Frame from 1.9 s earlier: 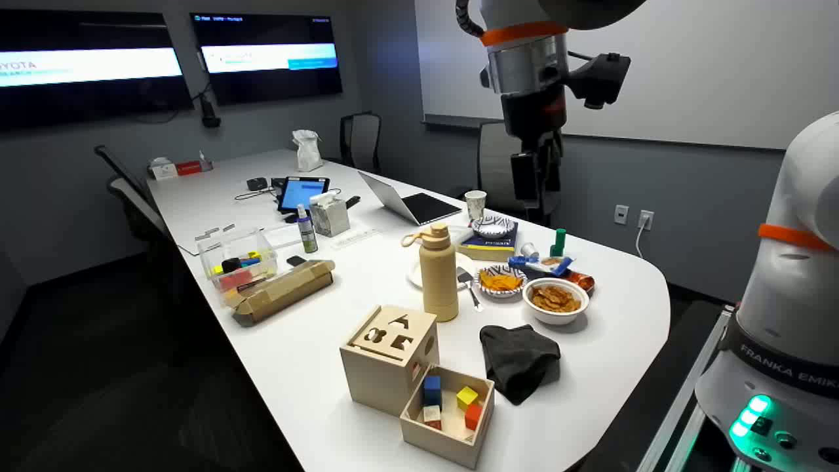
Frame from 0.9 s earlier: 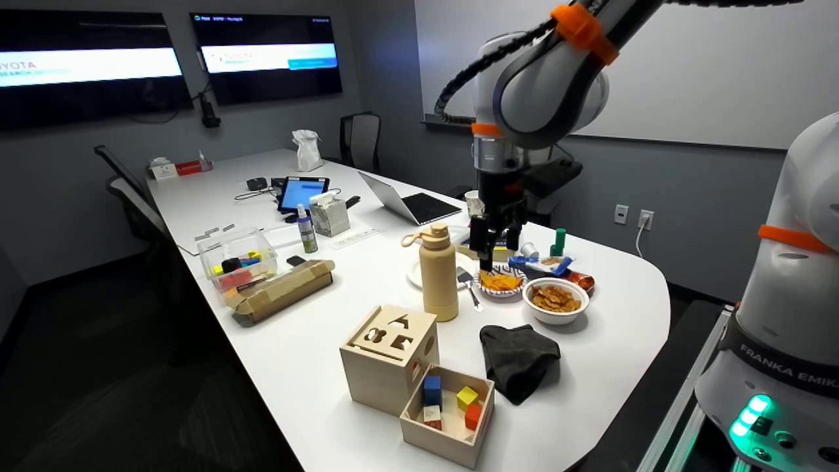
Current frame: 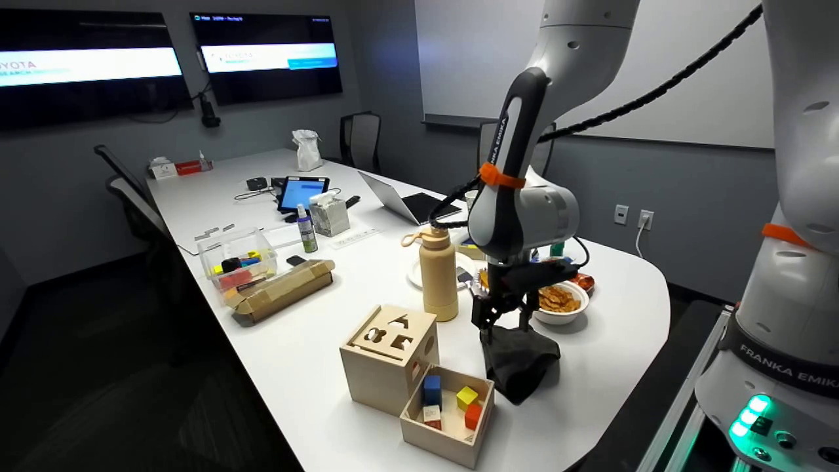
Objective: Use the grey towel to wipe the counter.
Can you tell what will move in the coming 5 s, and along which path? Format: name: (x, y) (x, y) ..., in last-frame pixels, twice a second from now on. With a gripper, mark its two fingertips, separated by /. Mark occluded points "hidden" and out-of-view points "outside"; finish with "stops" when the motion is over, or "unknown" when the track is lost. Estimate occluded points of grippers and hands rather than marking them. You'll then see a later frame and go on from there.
dark grey towel: (518, 361) (512, 359) (507, 357) (495, 353) (470, 345) (464, 344) (480, 339) (475, 338) (484, 341) (497, 337) (496, 334)
gripper: (521, 330)/(489, 343) (523, 351)/(496, 360) (511, 361)/(503, 363) (488, 347)/(486, 348) (455, 329)/(453, 330) (456, 337)/(454, 338) (482, 342)/(480, 343) (474, 336)/(472, 337) (477, 352)/(475, 352) (502, 338)/(500, 339) (492, 330)/(490, 330)

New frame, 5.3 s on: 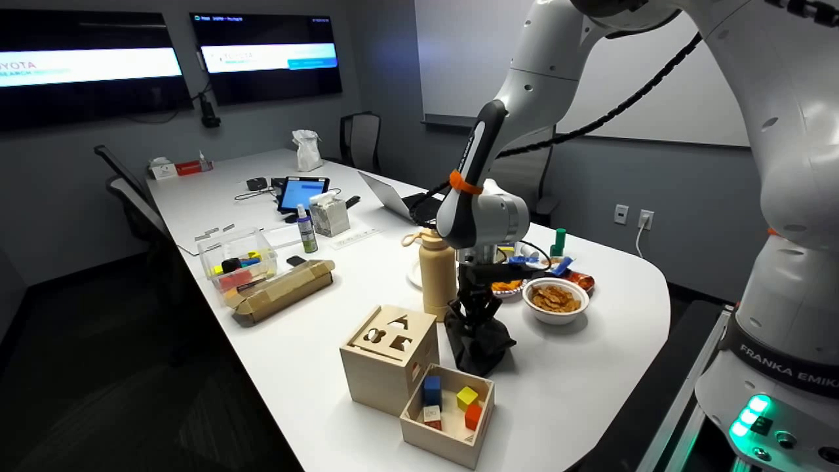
dark grey towel: (478, 342) (496, 343) (514, 343) (519, 344) (489, 353) (519, 370) (550, 368) (524, 351) (517, 364) (544, 388) (550, 369)
gripper: (476, 340)/(474, 340) (509, 370)/(506, 371) (546, 365)/(543, 365) (514, 337)/(511, 337) (478, 356)/(476, 356) (511, 378)/(508, 378) (552, 376)/(549, 375) (521, 347)/(519, 346) (502, 367)/(499, 366) (538, 392)/(535, 391) (549, 372)/(546, 371)

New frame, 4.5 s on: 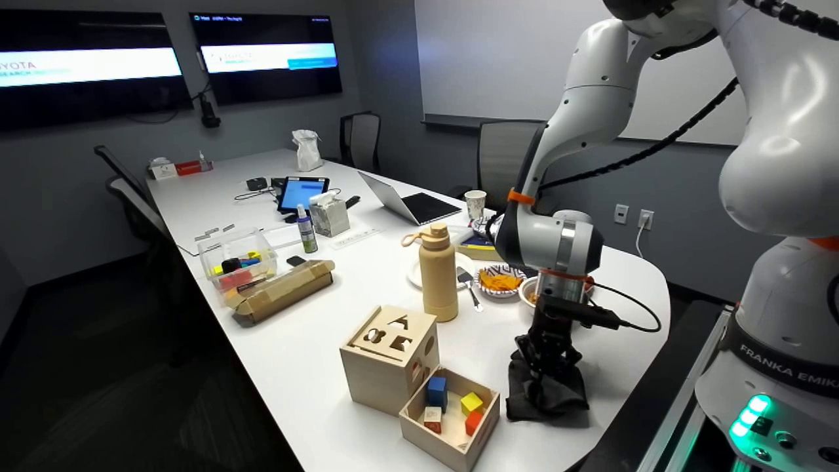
dark grey towel: (547, 389) (550, 367) (510, 353) (496, 353) (516, 361) (538, 357) (520, 344) (500, 343) (500, 353) (534, 365) (543, 357)
gripper: (541, 392)/(538, 391) (547, 370)/(545, 369) (502, 351)/(499, 351) (489, 358)/(487, 358) (507, 365)/(505, 365) (538, 362)/(535, 361) (518, 341)/(516, 340) (487, 345)/(485, 345) (492, 354)/(490, 354) (530, 369)/(527, 368) (546, 359)/(543, 358)

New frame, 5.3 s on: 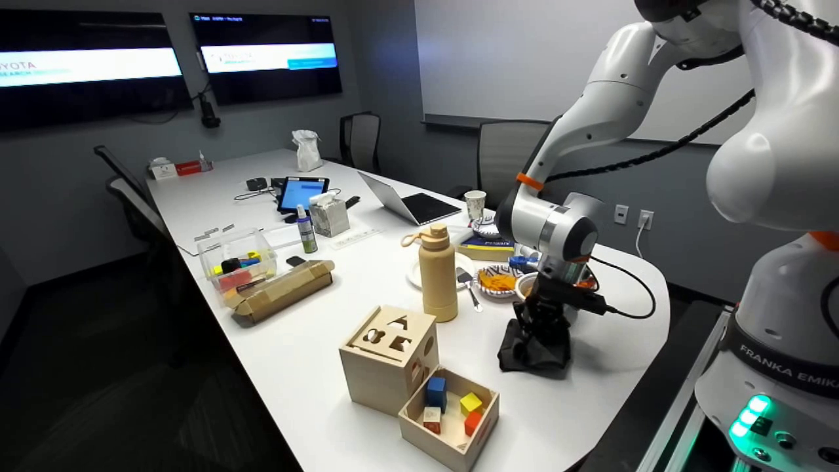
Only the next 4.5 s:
dark grey towel: (535, 346) (496, 348) (485, 357) (510, 366) (542, 374) (546, 369) stops
gripper: (529, 348)/(527, 347) (487, 347)/(485, 346) (476, 363)/(474, 363) (504, 371)/(502, 371) (541, 375)/(538, 374) (540, 366)/(537, 366) (549, 368)/(546, 367) (558, 363)/(535, 359) (562, 348)/(523, 347) (537, 327)/(500, 334)

